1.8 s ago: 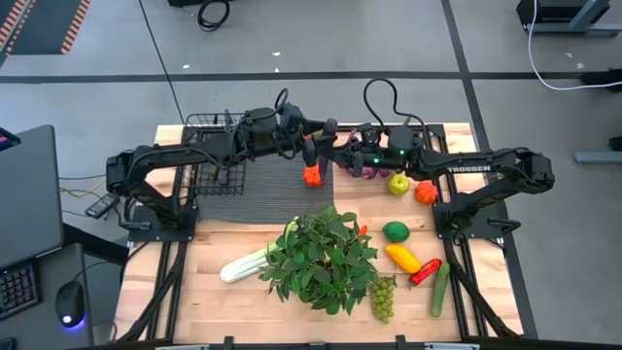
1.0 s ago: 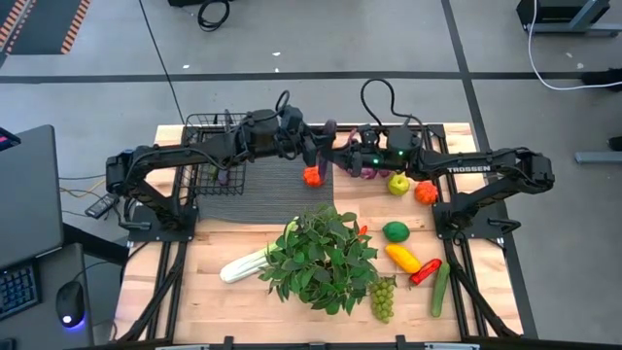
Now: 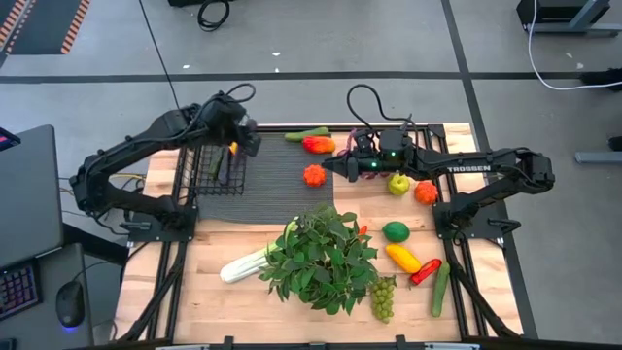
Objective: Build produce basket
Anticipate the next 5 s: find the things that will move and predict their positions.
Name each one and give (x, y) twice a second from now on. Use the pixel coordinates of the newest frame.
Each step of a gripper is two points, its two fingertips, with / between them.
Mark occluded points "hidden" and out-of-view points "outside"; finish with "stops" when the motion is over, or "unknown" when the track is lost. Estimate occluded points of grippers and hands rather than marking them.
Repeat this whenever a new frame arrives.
purple eggplant: (243, 139) (218, 151) (214, 167) stops
yellow-green pear: (398, 184) (398, 184) (398, 184) (398, 184) (398, 184) (398, 184) (398, 184) (396, 182) (382, 161) (354, 128) (329, 143)
robot's left gripper: (245, 129)/(253, 134) (210, 127)/(222, 131) (217, 134)/(235, 140) (256, 125)/(269, 133) (269, 135)/(280, 144) (271, 143)/(281, 153) (273, 148)/(282, 159) (272, 146)/(282, 157) (274, 134)/(286, 145) (290, 108)/(302, 124) (301, 111)/(308, 129)
robot's right gripper: (322, 164)/(324, 161) (322, 166)/(324, 163) (323, 161)/(325, 158) (365, 171)/(373, 168) (382, 186)/(395, 182) (392, 185)/(414, 180) (391, 189)/(413, 182) (387, 198)/(404, 190) (376, 189)/(391, 184) (341, 138)/(345, 139) (319, 150)/(321, 151)

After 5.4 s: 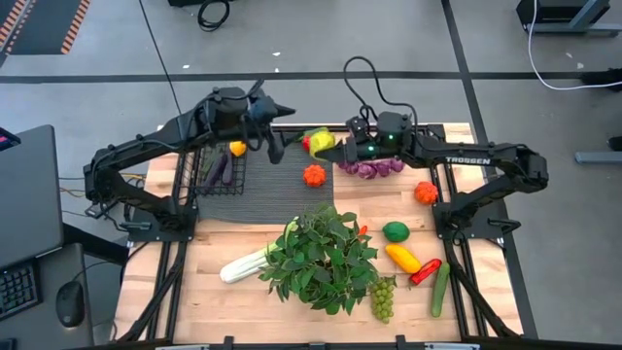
yellow-green pear: (323, 145) (325, 138) (325, 132) (325, 131) (325, 131) (325, 131) (326, 132) (327, 133) (327, 134) (307, 119) (263, 101)
robot's left gripper: (296, 113)/(304, 134) (297, 114)/(303, 139) (302, 120)/(307, 144) (313, 122)/(318, 145) (321, 121)/(326, 146) (314, 114)/(321, 138) (313, 112)/(321, 137) (316, 109)/(324, 135) (318, 118)/(324, 142) (301, 101)/(309, 126) (254, 94)/(268, 113)
robot's right gripper: (316, 152)/(317, 154) (317, 144)/(316, 148) (317, 136)/(316, 140) (317, 137)/(314, 143) (317, 138)/(314, 144) (317, 141)/(313, 148) (317, 143)/(313, 150) (319, 143)/(313, 150) (318, 146)/(313, 151) (317, 149)/(313, 154) (316, 158)/(315, 161)

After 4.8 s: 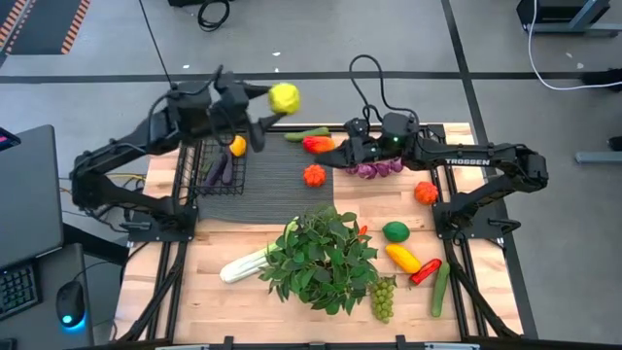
yellow-green pear: (284, 98) (239, 109) (217, 130) (223, 153) (231, 163) stops
robot's left gripper: (275, 91)/(287, 114) (226, 107)/(245, 118) (196, 113)/(217, 121) (195, 113)/(217, 123) (247, 116)/(261, 124) (270, 131)/(278, 143) (273, 139)/(281, 153) stops
robot's right gripper: (317, 157)/(314, 161) (316, 160)/(317, 164) (316, 161)/(318, 164) (316, 162)/(318, 165) (320, 163)/(326, 164) (332, 160)/(342, 157) (369, 176)/(385, 167) (390, 186)/(408, 178) (402, 196)/(421, 188) (410, 189)/(430, 182) (415, 191)/(435, 184)

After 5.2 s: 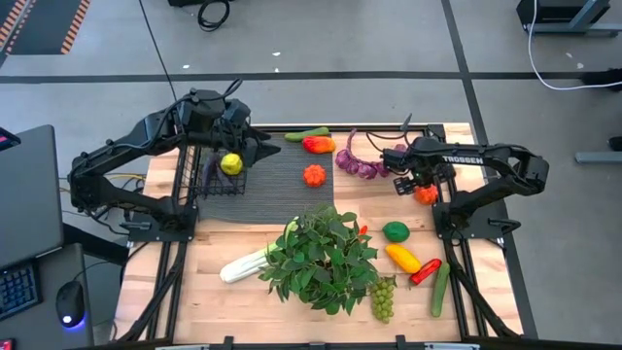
small orange pumpkin: (426, 193) (427, 193) (428, 192) (426, 191) (427, 190) (428, 191) (393, 166) (358, 141) (324, 116) (299, 111) (296, 103)
robot's left gripper: (271, 137)/(281, 149) (272, 141)/(280, 152) (268, 144)/(278, 155) (266, 141)/(278, 150) (263, 143)/(275, 153) (261, 144)/(273, 155) (261, 144)/(273, 155) (263, 129)/(276, 140) (267, 106)/(279, 124) (264, 93)/(279, 114) (278, 103)/(293, 124)
robot's right gripper: (415, 190)/(436, 183) (422, 192)/(440, 180) (420, 198)/(438, 187) (412, 196)/(430, 185) (418, 197)/(434, 185) (419, 198)/(434, 185) (405, 187)/(420, 174) (364, 151)/(381, 142) (318, 117)/(331, 116) (299, 110)/(306, 111) (296, 101)/(304, 103)

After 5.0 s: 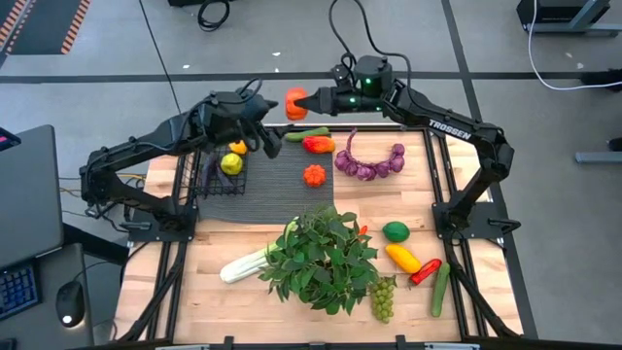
small orange pumpkin: (296, 103) (297, 88) (293, 86) (265, 131) (280, 165) (289, 176) (288, 176) (288, 176) (288, 177) stops
robot's left gripper: (278, 103)/(293, 124) (278, 86)/(295, 107) (280, 81)/(299, 100) (281, 78)/(301, 96) (278, 90)/(297, 109) (276, 133)/(288, 150) (279, 150)/(287, 165) (281, 160)/(287, 174) (282, 162)/(289, 176) (286, 169)/(293, 184) (287, 172)/(293, 187)
robot's right gripper: (296, 101)/(304, 103) (296, 84)/(305, 90) (295, 85)/(303, 91) (291, 94)/(299, 100) (290, 106)/(298, 109) (295, 110)/(302, 112) (312, 126)/(321, 127) (328, 107)/(338, 108) (329, 106)/(339, 106) (331, 111)/(341, 110) (331, 113)/(342, 112)

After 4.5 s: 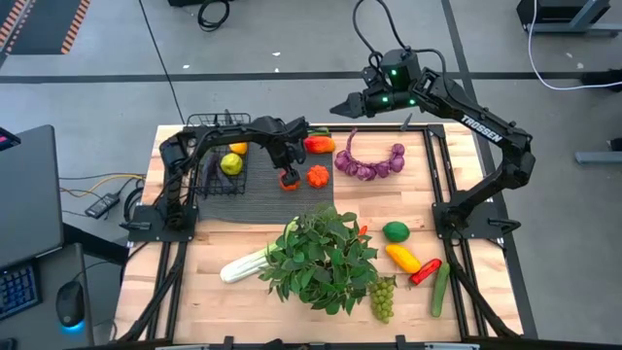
small orange pumpkin: (289, 180) (287, 181) (279, 183) (272, 163) (246, 128) (220, 117) (214, 116) (216, 135) (218, 145) stops
robot's left gripper: (286, 169)/(293, 184) (287, 172)/(293, 187) (277, 176)/(283, 188) (270, 157)/(278, 169) (238, 116)/(250, 129) (209, 110)/(224, 121) (204, 106)/(220, 120) (203, 105)/(223, 122) (218, 109)/(240, 120) (272, 113)/(289, 124) (292, 121)/(303, 139)
robot's right gripper: (331, 111)/(341, 110) (331, 113)/(342, 112) (333, 110)/(344, 109) (336, 104)/(347, 104) (335, 103)/(346, 102) (333, 99)/(343, 98) (333, 98)/(344, 98) (335, 102)/(346, 101) (345, 123)/(360, 119) (349, 124)/(365, 121) (349, 127)/(366, 123)

